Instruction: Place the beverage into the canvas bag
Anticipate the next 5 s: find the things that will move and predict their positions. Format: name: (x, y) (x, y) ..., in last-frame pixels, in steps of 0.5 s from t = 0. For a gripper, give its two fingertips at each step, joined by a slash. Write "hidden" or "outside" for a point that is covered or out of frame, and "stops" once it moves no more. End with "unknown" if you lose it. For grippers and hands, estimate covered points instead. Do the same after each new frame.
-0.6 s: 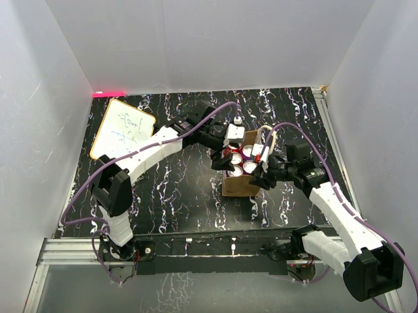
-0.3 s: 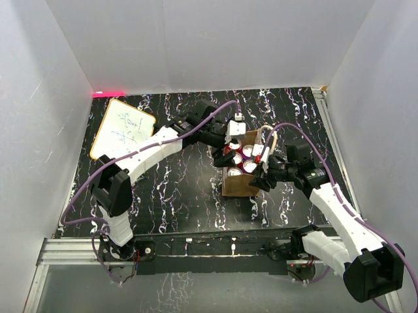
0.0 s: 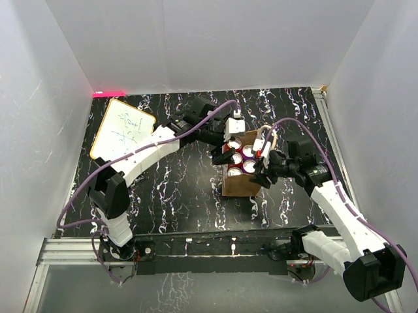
robot's left gripper: (234, 140)/(235, 163) (199, 106)/(211, 128) (131, 99)/(156, 108) (100, 105)/(125, 101) (106, 104)/(132, 104) (107, 101)/(133, 103) (108, 108)/(134, 110) (106, 110)/(132, 110) (104, 111)/(130, 110) (99, 114)/(126, 113) (98, 115)/(125, 114)
robot's right gripper: (249, 178)/(253, 167) (252, 153)/(264, 135) (251, 131)/(272, 115) (259, 109)/(285, 100) (275, 101)/(305, 91) (290, 106)/(321, 97) (290, 107)/(320, 98) (292, 109)/(322, 101) (294, 113)/(324, 105) (293, 118)/(323, 111) (297, 119)/(327, 113)

